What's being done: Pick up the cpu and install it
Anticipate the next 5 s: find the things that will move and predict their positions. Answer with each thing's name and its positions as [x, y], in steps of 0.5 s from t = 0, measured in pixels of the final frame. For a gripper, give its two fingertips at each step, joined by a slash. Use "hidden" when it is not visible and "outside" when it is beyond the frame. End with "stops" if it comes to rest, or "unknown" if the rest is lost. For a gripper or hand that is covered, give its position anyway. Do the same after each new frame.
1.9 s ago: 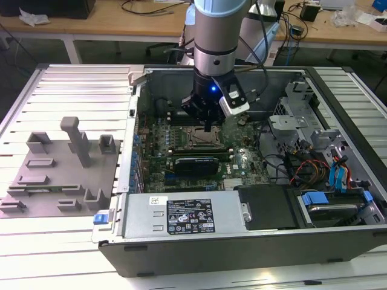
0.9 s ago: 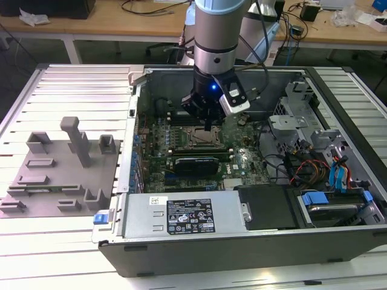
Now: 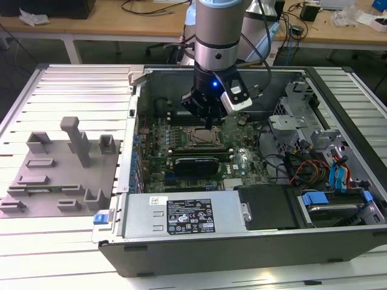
gripper: [208, 129]/[208, 129] [209, 133]/[208, 133] [209, 136]/[208, 136] [206, 139]/[205, 139] [196, 142]/[196, 142] [192, 145]/[192, 145] [190, 146]/[190, 146] stops

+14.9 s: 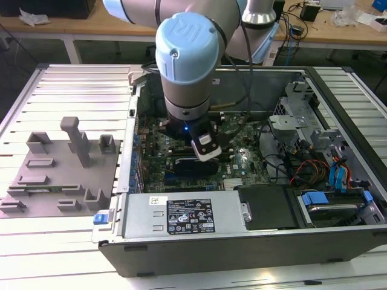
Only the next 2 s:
gripper: [189, 144]/[189, 144] [196, 144]/[195, 144] [197, 141]/[197, 141] [201, 138]/[201, 138] [203, 131]/[203, 131]

